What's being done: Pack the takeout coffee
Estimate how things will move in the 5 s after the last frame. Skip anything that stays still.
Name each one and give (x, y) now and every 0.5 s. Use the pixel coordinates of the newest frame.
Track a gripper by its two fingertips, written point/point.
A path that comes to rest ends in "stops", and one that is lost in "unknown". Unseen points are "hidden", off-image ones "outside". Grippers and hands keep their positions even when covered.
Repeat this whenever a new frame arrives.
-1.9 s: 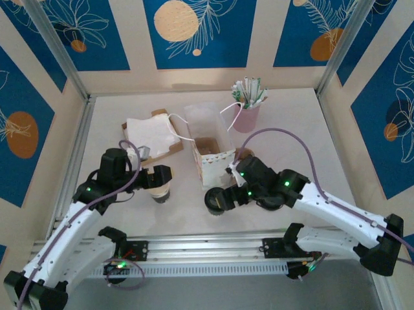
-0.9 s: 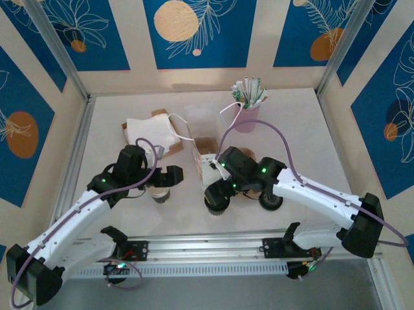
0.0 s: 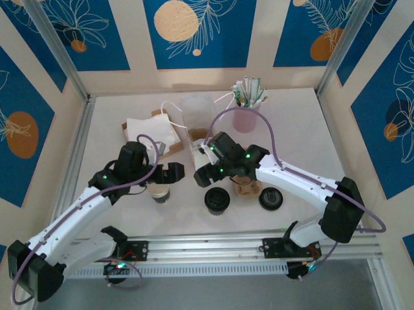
robot's right gripper: (199, 178)/(216, 167) (203, 191)/(220, 176) (210, 206)/(225, 188) (212, 206)/(225, 189) (210, 206)/(224, 189) (210, 206)/(224, 189) (211, 206)/(226, 188) (212, 205)/(227, 189) stops

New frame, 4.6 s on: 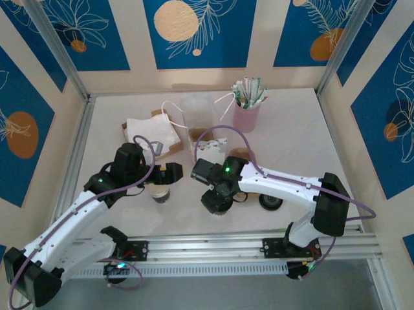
black lidded coffee cup: (219, 201) (220, 201) (216, 196) (209, 171) (209, 142) (213, 136) (218, 129) (222, 137) (225, 145) (223, 152) (222, 159)
white patterned paper bag: (203, 136) (203, 136) (203, 136) (203, 136) (203, 136) (205, 137) (206, 138) (209, 147) (213, 156) (217, 162) (219, 167)
robot's left gripper: (166, 170)/(183, 170) (164, 169)/(182, 169) (145, 138)/(162, 134) (150, 95)/(159, 91) (177, 84)/(183, 81) (198, 103)/(201, 101) (198, 104)/(202, 102) (201, 118)/(205, 117) (207, 126)/(211, 125) (209, 133)/(212, 132) (211, 137)/(215, 136)
robot's right gripper: (213, 204)/(228, 190) (214, 203)/(227, 191) (214, 199)/(227, 188) (213, 175)/(227, 164) (215, 140)/(230, 133) (221, 127)/(237, 122) (224, 128)/(240, 124) (228, 132)/(244, 128) (227, 140)/(244, 134) (222, 149)/(239, 142) (215, 155)/(232, 147)

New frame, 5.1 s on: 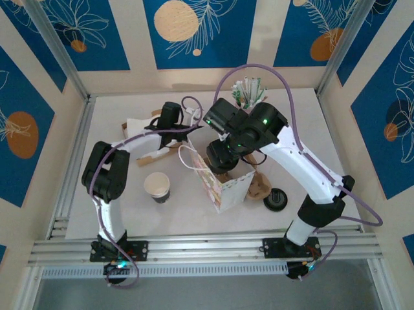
black lidded coffee cup: (222, 161) (225, 169) (226, 171) (227, 174) (227, 176) (227, 178) (228, 179) hidden hidden hidden hidden
white patterned paper bag: (220, 168) (221, 169) (221, 170) (221, 170) (221, 170) (221, 170) (221, 170) (223, 172) stops
robot's left gripper: (213, 137)/(216, 137) (214, 138)/(217, 137) (214, 137)/(218, 137) (214, 137)/(218, 137) (214, 137)/(218, 137) (214, 138)/(218, 137) (214, 138)/(218, 137) (214, 138)/(218, 138) (211, 136)/(217, 135) (188, 119)/(201, 118) (162, 122)/(179, 122)
robot's right gripper: (216, 157)/(234, 150) (220, 165)/(237, 157) (221, 169)/(237, 162) (222, 172)/(238, 164) (221, 174)/(236, 166) (221, 177)/(236, 169) (222, 179)/(237, 170) (226, 183)/(240, 175) stops

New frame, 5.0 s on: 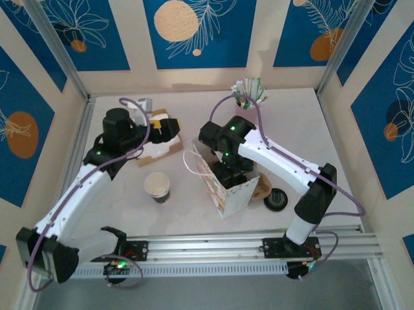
robot's left gripper: (162, 122)/(179, 121) (151, 138)/(170, 137) (156, 144)/(173, 143) (163, 145)/(179, 147) stops

